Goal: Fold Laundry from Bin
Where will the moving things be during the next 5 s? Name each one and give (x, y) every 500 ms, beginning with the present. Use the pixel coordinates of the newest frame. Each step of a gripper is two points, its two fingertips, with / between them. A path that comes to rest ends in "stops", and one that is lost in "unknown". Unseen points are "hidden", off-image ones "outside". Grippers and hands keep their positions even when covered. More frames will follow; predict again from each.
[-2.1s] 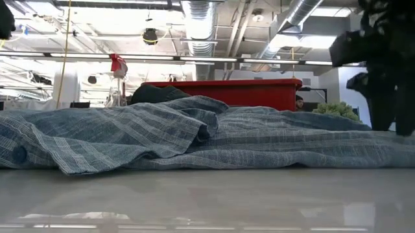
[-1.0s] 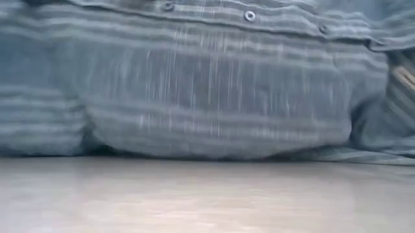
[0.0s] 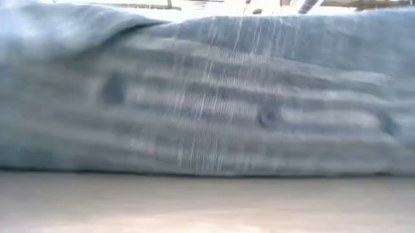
blue striped button-up shirt: (207, 96) (204, 165) (204, 164) (204, 164) (204, 164) (201, 161) (196, 157) (191, 153) (189, 152) stops

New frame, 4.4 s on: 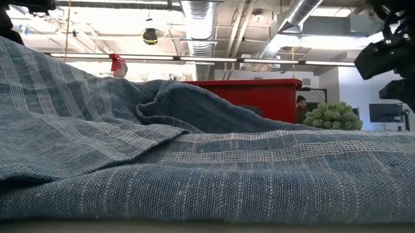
blue striped button-up shirt: (188, 151) (188, 151) (188, 151) (188, 151) (188, 151) (188, 151) (186, 142) (191, 107) (182, 123) stops
robot's right gripper: outside outside outside outside outside/(414, 135) outside outside outside outside (304, 76)/(291, 95) (320, 104)/(298, 118)

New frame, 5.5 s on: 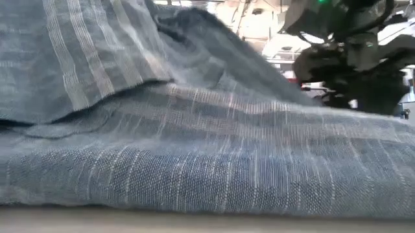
blue striped button-up shirt: (183, 122) (196, 103) (206, 87) (207, 110) (207, 120) (204, 148) (195, 170) (195, 171) (195, 172) (195, 172) (198, 167)
robot's left gripper: outside outside outside outside outside outside outside (26, 95)/(27, 86) (48, 137)/(45, 135) (37, 164)/(37, 164) (51, 120)/(51, 120)
robot's right gripper: (374, 137)/(352, 144) (407, 96)/(404, 98) outside outside outside outside outside (334, 105)/(327, 115) (317, 145)/(311, 149) (321, 154)/(318, 152) (317, 114)/(317, 114)

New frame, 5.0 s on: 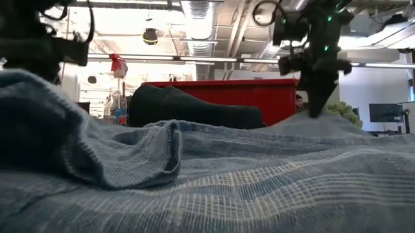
blue striped button-up shirt: (198, 167) (204, 146) (204, 137) (204, 133) (194, 150) (191, 156) stops
robot's left gripper: (51, 120)/(51, 120) (54, 61)/(54, 61) (60, 27)/(60, 27) outside outside outside outside outside outside outside outside
robot's right gripper: (317, 114)/(317, 114) (355, 73)/(354, 73) (374, 52)/(374, 53) outside outside outside/(334, 37) (326, 37)/(314, 66) (327, 35)/(312, 64) (335, 45)/(320, 71) (339, 43)/(324, 71) (335, 43)/(323, 71)

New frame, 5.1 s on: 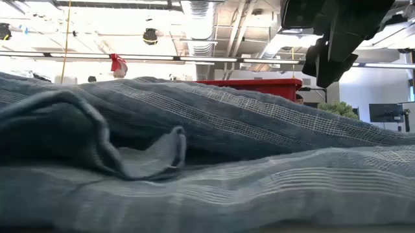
blue striped button-up shirt: (190, 158) (191, 154) (193, 153) (195, 147) (189, 140) (182, 143) (184, 148) (185, 150) (185, 150) (183, 148) (180, 145)
robot's left gripper: outside outside outside outside outside outside outside (27, 71)/(32, 54) (53, 137)/(62, 131) (54, 159)/(62, 159) (86, 124)/(86, 124)
robot's right gripper: (335, 43)/(323, 71) (327, 30)/(315, 62) (305, 114)/(297, 132) (356, 176)/(359, 178) (384, 145)/(389, 145) (303, 63)/(305, 74) (300, 102)/(307, 125) (312, 137)/(320, 160) (311, 134)/(318, 157) (310, 133)/(318, 157) (314, 131)/(322, 157)

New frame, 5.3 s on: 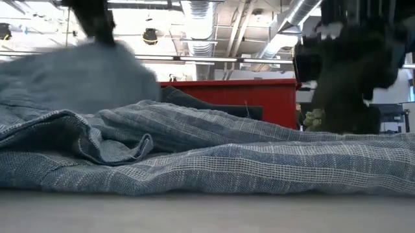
blue striped button-up shirt: (178, 144) (180, 148) (182, 151) (182, 151) (183, 151) (179, 144) (181, 144) (185, 146) (189, 147) (198, 142) (211, 135)
robot's left gripper: (114, 47)/(114, 47) outside outside outside outside (41, 59)/(30, 47) (46, 132)/(35, 129) outside outside (78, 55)/(74, 41) (95, 170)/(91, 165)
robot's right gripper: (314, 91)/(320, 126) (305, 37)/(308, 73) (264, 34)/(268, 71) (239, 68)/(247, 100) (303, 107)/(308, 133) (343, 159)/(346, 156) (386, 112)/(403, 115) (386, 143)/(411, 144) (369, 153)/(375, 156) (375, 98)/(375, 98) (326, 37)/(326, 38)

